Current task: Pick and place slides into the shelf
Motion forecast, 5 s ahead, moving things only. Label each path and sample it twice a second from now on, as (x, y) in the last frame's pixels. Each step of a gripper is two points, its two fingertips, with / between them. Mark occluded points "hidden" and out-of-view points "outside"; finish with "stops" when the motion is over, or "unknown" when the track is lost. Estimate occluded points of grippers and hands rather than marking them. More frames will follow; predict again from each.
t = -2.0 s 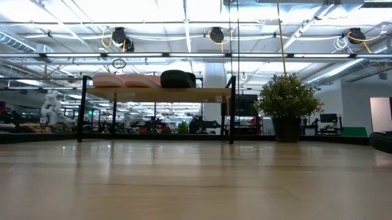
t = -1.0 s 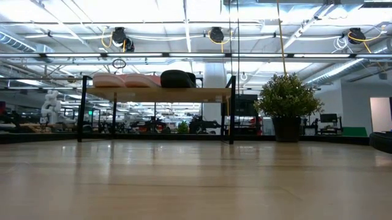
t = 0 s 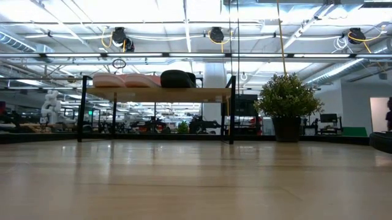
black slide sandal: (385, 142) (385, 142) (385, 142) (385, 143) (385, 144) (380, 145) (374, 141) (366, 120) (337, 34) (243, 18) (223, 12)
robot's right gripper: outside outside outside outside outside outside outside outside (324, 32)/(324, 32) (245, 20)/(245, 20) (229, 12)/(229, 12)

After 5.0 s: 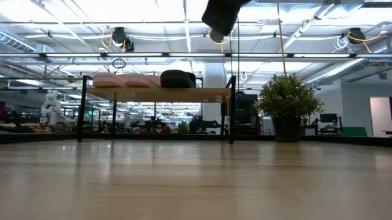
black slide sandal: (223, 12) (220, 15) (218, 18) (215, 30) (212, 56) (211, 73) (212, 77) (212, 77) (214, 80) stops
robot's right gripper: (229, 12)/(229, 12) (222, 31)/(223, 31) (223, 2)/(223, 2) (217, 43)/(217, 43) (212, 66)/(212, 66) (217, 75)/(217, 75) (219, 81)/(219, 80) (218, 78)/(218, 78) (219, 80)/(219, 80) (217, 85)/(217, 85) (215, 85)/(215, 84)

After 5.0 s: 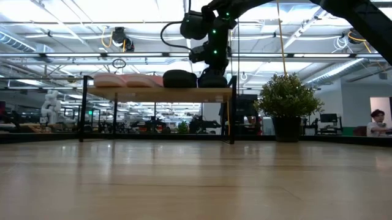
robot's right gripper: (215, 85)/(215, 84) (214, 82)/(215, 81) (215, 81)/(215, 81) (216, 82)/(217, 81) (216, 82)/(216, 81) (214, 84)/(216, 80) (213, 82)/(215, 78) (214, 71)/(216, 67) (218, 24)/(220, 22) outside outside

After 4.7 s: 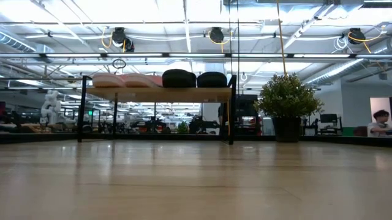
robot's left gripper: outside outside (42, 6)/outside (27, 0)/outside (14, 14)/outside (49, 24)/(23, 6) (55, 48)/(29, 34) (69, 57)/(50, 46) (81, 64)/(68, 55) stops
robot's right gripper: outside outside outside/(286, 4) outside (334, 5)/(323, 19) (312, 28)/(304, 38) (312, 31)/(304, 41) (312, 42)/(304, 51) (313, 49)/(304, 57) (313, 52)/(305, 60) (313, 51)/(305, 60)

